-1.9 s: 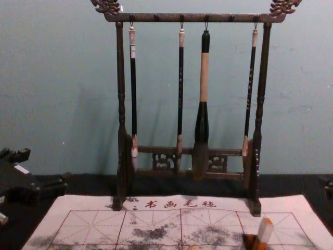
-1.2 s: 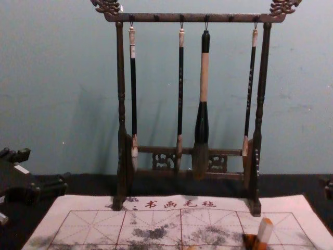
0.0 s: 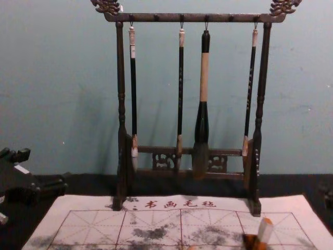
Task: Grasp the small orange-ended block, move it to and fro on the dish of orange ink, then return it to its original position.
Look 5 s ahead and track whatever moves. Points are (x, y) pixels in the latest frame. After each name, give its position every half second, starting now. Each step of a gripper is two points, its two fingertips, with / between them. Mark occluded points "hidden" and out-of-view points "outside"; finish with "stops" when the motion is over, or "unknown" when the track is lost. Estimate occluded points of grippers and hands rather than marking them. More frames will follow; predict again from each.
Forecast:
small orange-ended block: (262, 237) (262, 237) (262, 237) (262, 237) (262, 237) (262, 237) (262, 237) (262, 237) (262, 238) (261, 238) (261, 230)
robot's right gripper: (323, 189)/outside outside (247, 237)/(285, 221) (233, 217)/(273, 211) (233, 221)/(274, 216) (233, 226)/(274, 218) (232, 227)/(272, 217) (235, 225)/(268, 218) (246, 223)/(260, 220) (251, 223)/(257, 221) (251, 212)/(256, 211)

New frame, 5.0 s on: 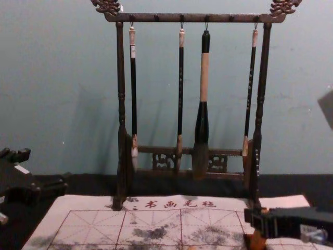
small orange-ended block: (261, 230) (261, 203) (245, 183) (208, 198) (191, 217) (181, 232) (177, 238) (179, 240) (181, 242) (184, 244) (189, 246)
robot's right gripper: (251, 212)/(256, 211) (253, 180)/(258, 180) (235, 161)/(240, 160) (195, 176)/(199, 174) (176, 198)/(180, 194) (164, 215)/(167, 211) (159, 222)/(162, 218) (164, 225)/(168, 220) (165, 229)/(168, 224) (167, 229)/(170, 224) (174, 231)/(178, 226)

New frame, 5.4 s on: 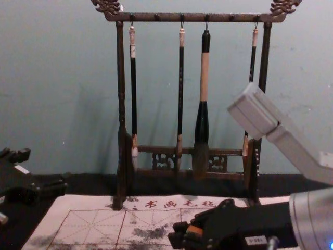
small orange-ended block: (193, 247) (182, 249) (174, 248) (180, 246) (188, 243) (195, 244) (194, 249) (184, 249) (173, 249) (176, 245) (182, 243)
robot's right gripper: (173, 236)/(176, 231) (162, 243)/(165, 237) (153, 240)/(157, 235) (156, 229)/(159, 224) (169, 227)/(172, 222) (178, 232)/(181, 227) (177, 241)/(180, 235) (163, 245)/(166, 239) (153, 242)/(156, 236) (154, 233)/(157, 228) (165, 228)/(169, 223)

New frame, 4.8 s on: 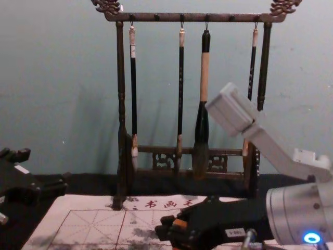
small orange-ended block: (178, 243) (188, 244) (193, 247) (181, 248) (171, 249) (170, 246) (182, 243) (193, 245) (192, 249) (179, 249) (168, 248)
robot's right gripper: (161, 229)/(164, 224) (170, 230)/(173, 225) (173, 236)/(176, 230) (162, 243)/(165, 238) (150, 241)/(154, 235) (150, 235)/(154, 229) (163, 228)/(166, 223) (176, 232)/(179, 227) (174, 240)/(177, 235) (159, 243)/(162, 237) (148, 240)/(151, 235)

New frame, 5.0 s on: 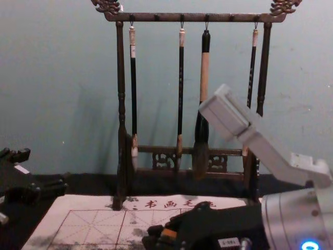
small orange-ended block: (168, 248) (173, 245) (184, 229) (195, 213) (212, 200) (250, 195) (263, 207) (263, 216) (260, 221) (260, 227) (257, 234)
robot's right gripper: (148, 240)/(151, 235) (154, 233)/(157, 228) (165, 228)/(168, 223) (168, 216)/(171, 212) (198, 177)/(202, 174) (240, 170)/(244, 169) (252, 183)/(257, 182) (251, 194)/(256, 192) (248, 197)/(253, 195) (248, 206)/(253, 205) (245, 215)/(250, 213)

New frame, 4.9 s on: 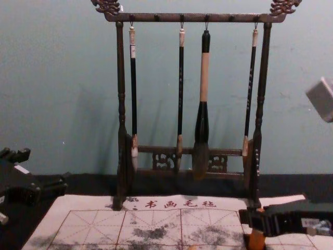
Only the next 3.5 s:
robot's right gripper: (245, 214)/(250, 212) (242, 222)/(247, 220) (242, 223)/(247, 221) (235, 225)/(251, 219) (226, 228)/(258, 216) (240, 170)/(278, 160) (289, 203)/(330, 191) (290, 221)/(330, 208)

